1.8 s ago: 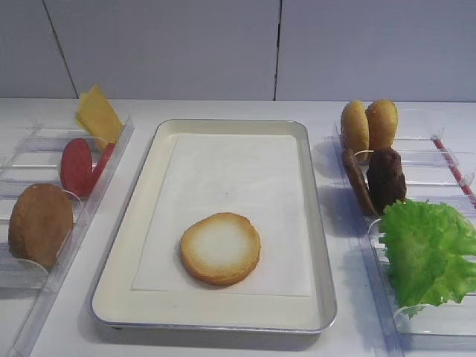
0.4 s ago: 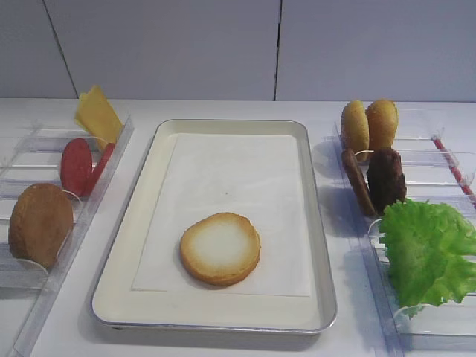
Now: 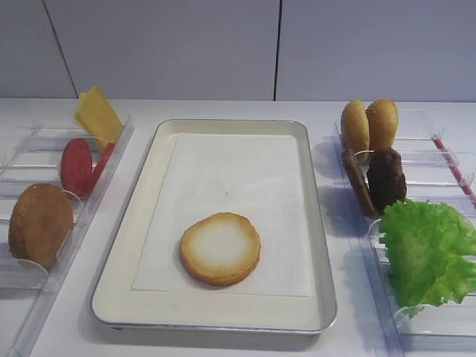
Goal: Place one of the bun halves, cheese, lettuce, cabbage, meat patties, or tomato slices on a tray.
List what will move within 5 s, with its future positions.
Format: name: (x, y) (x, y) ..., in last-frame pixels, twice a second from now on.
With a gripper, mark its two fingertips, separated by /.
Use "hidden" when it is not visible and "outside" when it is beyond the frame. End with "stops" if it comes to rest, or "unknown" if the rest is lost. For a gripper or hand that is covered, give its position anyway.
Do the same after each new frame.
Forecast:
green lettuce leaf: (418, 254) (418, 254) (418, 254) (418, 254) (418, 254) (418, 254) (418, 254) (418, 254) (418, 254) (416, 254) (411, 228)
robot's right gripper: outside outside outside (438, 215)/outside (407, 225)/(461, 240) (391, 233)/(448, 242) (397, 242)/(439, 249) (409, 242)/(429, 245) (423, 244)/(430, 245) (425, 244)/(430, 244) (416, 228)/(420, 229)

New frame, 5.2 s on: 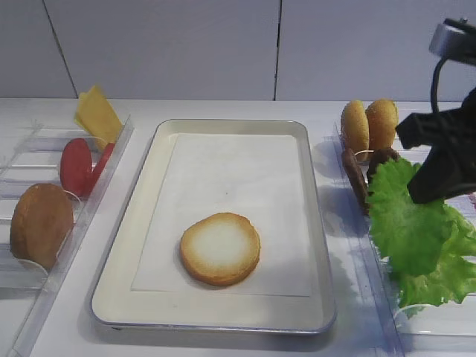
green lettuce leaf: (409, 216) (387, 191) (284, 213) (225, 238) (206, 242) (188, 245) (195, 245) (199, 247) (209, 248) (216, 248) (218, 248)
robot's right gripper: (419, 198)/(423, 198) (397, 174)/(402, 175) (280, 199)/(284, 199) (203, 203)/(208, 203) (165, 207)/(169, 206) (195, 219)/(199, 219) (211, 217)/(215, 216) (221, 231)/(226, 230) (234, 230)/(238, 229) (239, 231)/(243, 230) (229, 240)/(256, 232)

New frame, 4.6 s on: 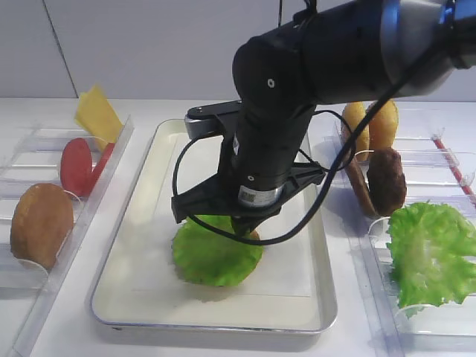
robot's right gripper: (238, 231)/(243, 230) (225, 242)/(260, 231) (233, 217)/(270, 204) (250, 156)/(291, 141) (302, 136)/(346, 117) (409, 178)/(456, 151) outside outside outside outside outside

